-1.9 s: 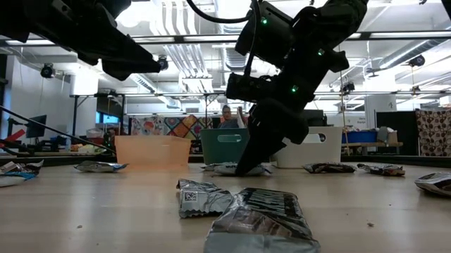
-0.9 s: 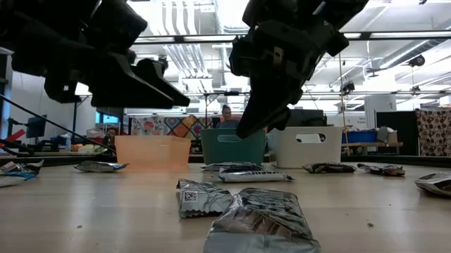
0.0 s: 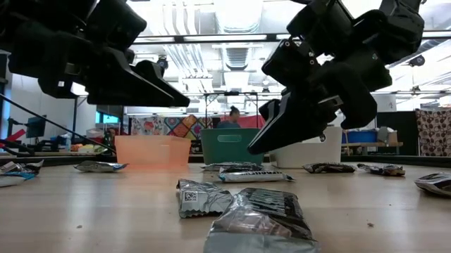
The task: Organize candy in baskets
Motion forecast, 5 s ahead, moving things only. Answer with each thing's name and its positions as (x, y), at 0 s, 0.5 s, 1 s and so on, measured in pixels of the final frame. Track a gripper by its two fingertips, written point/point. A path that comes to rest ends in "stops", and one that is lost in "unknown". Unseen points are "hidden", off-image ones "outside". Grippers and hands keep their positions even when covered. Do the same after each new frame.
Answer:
white and blue candy bar: (255, 176) (255, 176) (254, 176) (254, 176) (253, 176) (248, 164) (243, 154) (238, 144) (235, 136) (214, 109) (175, 87)
robot's left gripper: (186, 101)/(172, 102) (190, 95)/(177, 94) (192, 89)/(180, 87) (193, 87)/(181, 84) (192, 90)/(180, 87) (192, 91)/(178, 93) (197, 113)/(186, 124) (216, 125)/(213, 140) (215, 132)/(215, 133) (203, 108)/(203, 108) (162, 75)/(162, 75)
robot's right gripper: (253, 150)/(251, 150) (265, 156)/(252, 157) (266, 154)/(255, 155) (258, 181)/(247, 177) (253, 185)/(249, 184) (242, 167)/(241, 171) (232, 145)/(232, 153) (229, 134)/(230, 144) (229, 132)/(230, 145) (228, 107)/(229, 127) (234, 82)/(233, 103)

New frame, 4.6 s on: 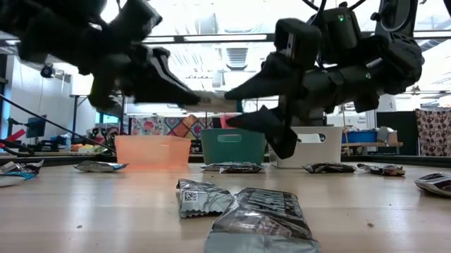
white and blue candy bar: (209, 102) (166, 83) (151, 121) (148, 141) (148, 156) (148, 162) stops
dark brown candy bar: (329, 168) (329, 168) (329, 168) (329, 168) (329, 168) (329, 168) (329, 168) (329, 168) (325, 168) (319, 168) (312, 168)
robot's left gripper: (195, 98)/(195, 98) (155, 80)/(155, 80) (137, 123)/(138, 123) (141, 130)/(141, 130) (140, 131)/(140, 133) (152, 111)/(153, 112) (158, 78)/(157, 76) (154, 70)/(153, 67) (157, 70)/(155, 67) (158, 75)/(156, 72) (160, 74)/(159, 74)
robot's right gripper: (228, 98)/(228, 119) (236, 78)/(236, 99) (240, 59)/(239, 80) (243, 68)/(243, 90) (260, 99)/(263, 120) (334, 127)/(340, 138) (387, 129)/(392, 133) (390, 143)/(400, 144) (382, 174)/(393, 173) (385, 170)/(386, 170) (378, 144)/(378, 144)

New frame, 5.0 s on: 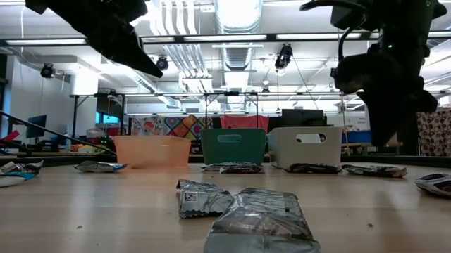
dark brown candy bar: (375, 171) (375, 171) (375, 171) (374, 171) (373, 171) (367, 143) (345, 101) (319, 96) (310, 108) (307, 132) hidden
robot's left gripper: (160, 74)/(159, 74) (158, 73)/(157, 73) (165, 63)/(165, 62) (167, 60)/(167, 58) (167, 60)/(167, 59) (167, 52)/(167, 52) (171, 38)/(169, 36) (178, 40)/(177, 40) (182, 72)/(182, 72) (186, 59)/(187, 59) (173, 66)/(172, 64)
robot's right gripper: (378, 144)/(378, 144) (355, 142)/(361, 144) (365, 152)/(371, 151) (357, 168)/(363, 165) (357, 175)/(361, 174) (357, 150)/(359, 151) (322, 70)/(325, 74) (298, 89)/(301, 91) (300, 105)/(303, 106) (285, 119)/(291, 123) (283, 100)/(288, 104)

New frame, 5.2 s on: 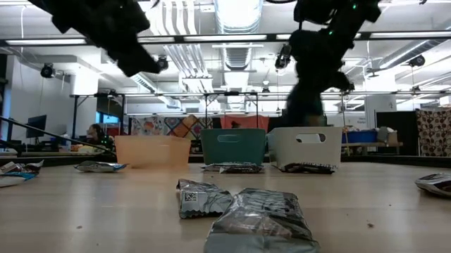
silver and blue candy bar: (100, 167) (100, 167) (100, 167) (100, 167) (100, 167) (101, 167) (104, 164) (119, 142) (145, 99) (151, 118) (154, 143)
robot's left gripper: (157, 71)/(155, 68) (112, 81)/(106, 76) (113, 102)/(110, 99) (112, 146)/(111, 146) (115, 156)/(110, 164) (114, 165)/(111, 173) (118, 168)/(118, 168) (139, 127)/(139, 127) (162, 77)/(162, 77) (162, 116)/(162, 116) (166, 125)/(166, 126)
robot's right gripper: (300, 97)/(305, 101) (306, 92)/(310, 97) (298, 89)/(301, 94) (297, 89)/(300, 94) (297, 89)/(300, 94) (298, 91)/(301, 95) (299, 88)/(301, 93) (300, 87)/(302, 92) (299, 87)/(301, 91) (305, 84)/(307, 89) (306, 82)/(309, 88)

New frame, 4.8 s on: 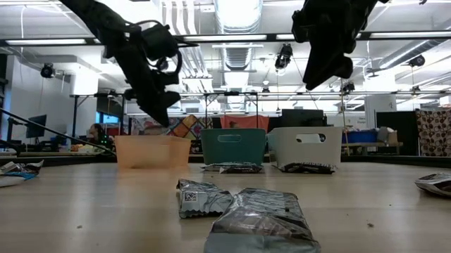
silver and blue candy bar: (154, 131) (154, 160) stops
robot's left gripper: (166, 125)/(166, 125) (165, 125)/(167, 126) (171, 106)/(173, 106) (187, 60)/(187, 57) (190, 50)/(189, 46) stops
robot's right gripper: (307, 82)/(309, 87) (311, 79)/(314, 86) (361, 76)/(365, 84) outside/(450, 84) outside outside outside outside outside outside outside

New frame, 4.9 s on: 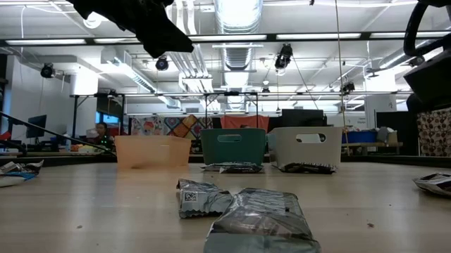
red candy bar: hidden (344, 88) (306, 91) (253, 96) hidden hidden hidden hidden hidden hidden hidden
robot's left gripper: (191, 49)/(190, 45) (193, 59)/(193, 56) (173, 81)/(172, 78) (110, 101)/(107, 97) (88, 97)/(84, 92) (98, 94)/(94, 89) (117, 91)/(114, 88) (140, 78)/(135, 74) (150, 68)/(146, 65) (159, 65)/(155, 63) (166, 58)/(162, 56)
robot's right gripper: outside (394, 103)/(393, 103) (256, 61)/(256, 62) (235, 91)/(235, 91) (235, 104)/(237, 104) (233, 100)/(238, 101) (251, 93)/(254, 96) (274, 90)/(273, 96) (309, 104)/(307, 107) (332, 133)/(330, 133) (334, 145)/(332, 144)

